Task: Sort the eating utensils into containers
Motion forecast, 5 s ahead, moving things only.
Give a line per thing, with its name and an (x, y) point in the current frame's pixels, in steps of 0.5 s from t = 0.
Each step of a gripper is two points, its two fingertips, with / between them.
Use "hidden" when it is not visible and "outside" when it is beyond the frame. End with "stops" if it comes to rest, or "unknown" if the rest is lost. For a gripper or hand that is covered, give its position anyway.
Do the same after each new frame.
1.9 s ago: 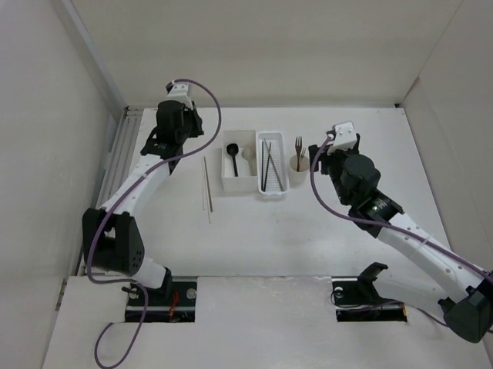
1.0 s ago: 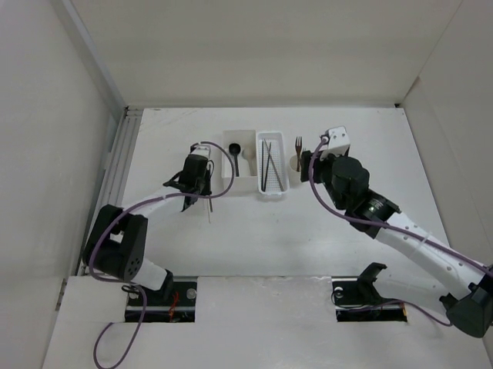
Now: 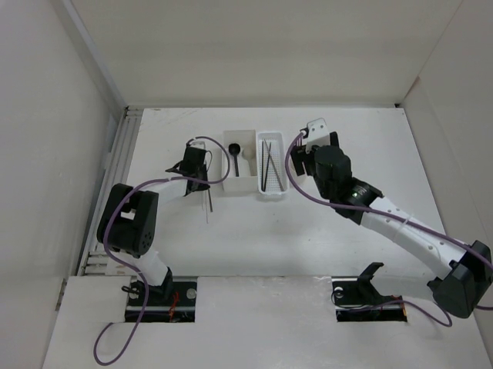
white chopstick: (203, 182) (199, 182) (187, 161) (209, 122) (225, 109) (229, 114) (258, 114) (273, 133) (272, 156) (270, 164) (270, 166)
robot's left gripper: (200, 185)/(203, 185) (200, 180)/(202, 180) (183, 169)/(185, 169) (208, 112)/(210, 112) (226, 113)/(227, 113) (226, 114)/(227, 114) (192, 121)/(220, 118) (175, 147)/(204, 143) (174, 146)/(204, 143) (176, 149)/(205, 145) (194, 172)/(204, 171)
robot's right gripper: (299, 152)/(322, 144) (307, 150)/(331, 143) (290, 151)/(313, 139) (234, 150)/(247, 131) (218, 145)/(227, 131) (222, 134)/(222, 134) (259, 133)/(260, 133) (271, 154)/(272, 154) (272, 166)/(273, 166) (270, 167)/(276, 168) (270, 149)/(275, 148)

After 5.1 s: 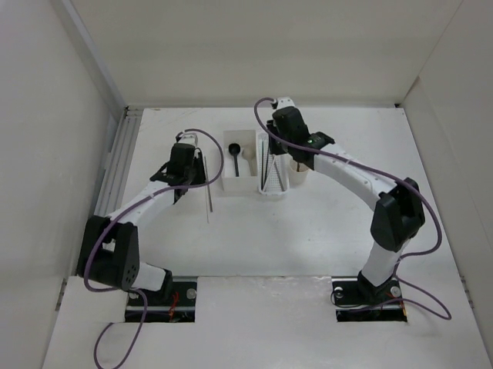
white chopstick: (206, 195) (206, 195) (205, 195) (197, 195) (195, 155) (220, 125) (234, 124) (249, 123) (274, 138) (277, 158) (277, 163)
robot's left gripper: (195, 176)/(203, 176) (198, 190)/(206, 189) (199, 188)/(207, 187) (197, 185)/(199, 185) (193, 151)/(195, 150) (221, 110)/(222, 110) (232, 115)/(233, 115) (217, 114)/(241, 119) (184, 141)/(213, 139) (181, 153)/(209, 150) (180, 153)/(208, 151)
robot's right gripper: (271, 144)/(276, 143) (275, 133)/(280, 132) (287, 128)/(292, 127) (287, 128)/(293, 127) (268, 140)/(287, 130) (229, 148)/(240, 130) (226, 140)/(228, 137) (235, 138)/(235, 137) (275, 141)/(275, 141) (275, 161)/(276, 161) (272, 163)/(279, 163)

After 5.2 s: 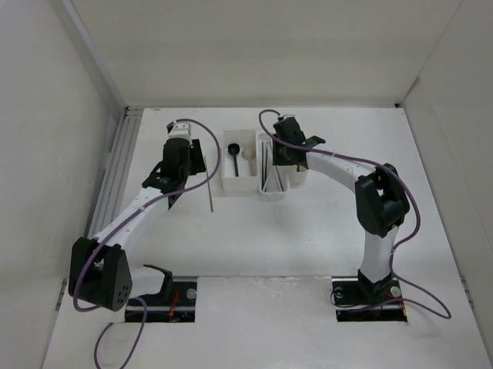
grey metal chopstick: (208, 184) (208, 184) (208, 184) (204, 185) (207, 162) (215, 125) (230, 128) (231, 127) (254, 122) (277, 135) (277, 150)
robot's left gripper: (187, 160)/(200, 159) (191, 184)/(209, 183) (196, 179)/(210, 179) (202, 182)/(203, 182) (185, 173)/(187, 173) (215, 121)/(216, 121) (229, 127)/(231, 127) (230, 128)/(231, 128) (213, 126)/(241, 128) (199, 132)/(228, 132) (197, 134)/(226, 133)
robot's right gripper: (275, 160)/(280, 160) (279, 135)/(285, 135) (291, 121)/(298, 121) (296, 120)/(302, 120) (292, 126)/(300, 125) (234, 152)/(249, 137) (225, 149)/(234, 137) (224, 148)/(226, 147) (248, 138)/(248, 138) (276, 147)/(276, 147) (276, 162)/(276, 162)

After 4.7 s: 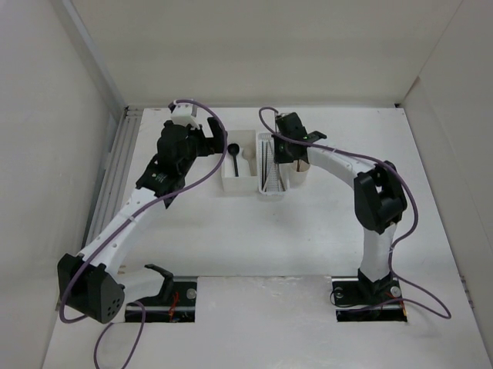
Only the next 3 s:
grey metal chopstick: (277, 146) (278, 152) (277, 160) (277, 165) stops
robot's left gripper: (197, 133)/(226, 132) (197, 134)/(226, 133) (197, 134)/(226, 133) (197, 135)/(225, 134) (177, 147)/(207, 144) (162, 160)/(192, 153) (150, 167)/(180, 159)
robot's right gripper: (276, 160)/(276, 160) (275, 163)/(276, 163) (270, 169)/(276, 169) (269, 152)/(280, 151) (372, 106)/(397, 118) (402, 121)/(428, 137) (407, 125)/(433, 142)

